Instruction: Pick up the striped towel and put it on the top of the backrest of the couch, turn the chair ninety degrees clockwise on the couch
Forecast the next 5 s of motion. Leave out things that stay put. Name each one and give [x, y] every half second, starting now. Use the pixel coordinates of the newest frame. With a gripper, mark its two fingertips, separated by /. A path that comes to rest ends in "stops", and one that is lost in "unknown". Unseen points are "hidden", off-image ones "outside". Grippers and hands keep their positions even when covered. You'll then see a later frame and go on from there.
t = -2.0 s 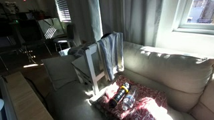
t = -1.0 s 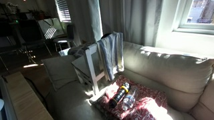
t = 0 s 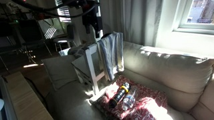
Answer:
blue and white striped towel: [111, 55] [111, 55] [111, 54] [112, 54] [112, 54] [112, 54] [112, 54] [111, 54] [110, 52] [106, 41] [102, 28]
gripper: [98, 38]/[89, 34] [100, 42]/[92, 38] [101, 44]/[96, 42] [101, 44]/[99, 43] [103, 42]/[100, 41] [103, 42]/[101, 41] [104, 42]/[100, 40] [103, 40]/[102, 39] [103, 37]/[103, 36] [96, 16]/[96, 16] [91, 3]/[90, 3]

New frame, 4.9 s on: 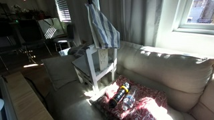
blue and white striped towel: [102, 29] [101, 25] [103, 24] [108, 23] [115, 22] [119, 23] [122, 23] [125, 29] [126, 32] [127, 35] [128, 37]
gripper: [91, 4]/[91, 4] [92, 3]/[91, 3] [93, 2]/[93, 2] [103, 3]/[103, 3] [112, 6]/[112, 6] [116, 7]/[116, 7] [120, 5]/[120, 5] [122, 13]/[122, 13] [125, 19]/[124, 17] [128, 22]/[128, 16] [125, 25]/[125, 21]

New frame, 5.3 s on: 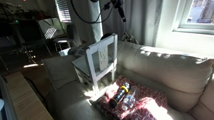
gripper: [125, 21]/[125, 19] [124, 17]/[121, 15] [122, 15]/[116, 14] [119, 14]/[113, 13] [117, 23]/[108, 22] [105, 37]/[95, 33] [97, 40]/[87, 35] [98, 44]/[88, 39] [103, 52]/[93, 47] [103, 54]/[97, 51] [101, 52]/[98, 51]

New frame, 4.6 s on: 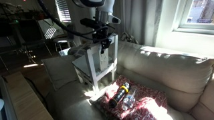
small white wooden chair: [97, 64] [97, 64] [96, 61] [95, 59] [93, 57] [92, 57] [92, 59] [91, 58] [90, 58] [90, 61] [89, 66]
gripper: [103, 54]/[98, 51] [101, 52]/[98, 51] [98, 49]/[96, 47] [91, 42]/[90, 40] [88, 38]/[88, 36] [87, 40]/[87, 38] [87, 41]/[88, 40] [85, 40]/[86, 39] [84, 38]/[85, 37] [83, 35]/[85, 34] [80, 41]/[82, 40]

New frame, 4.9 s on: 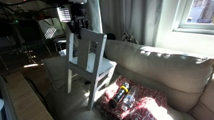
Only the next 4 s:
gripper: [80, 39]/[82, 38] [81, 39]/[83, 38] [80, 38]/[83, 37] [79, 40]/[82, 39] [79, 42]/[85, 40] [77, 44]/[87, 41] [80, 33]/[89, 31] [86, 19]/[90, 16] [90, 15]/[87, 14]

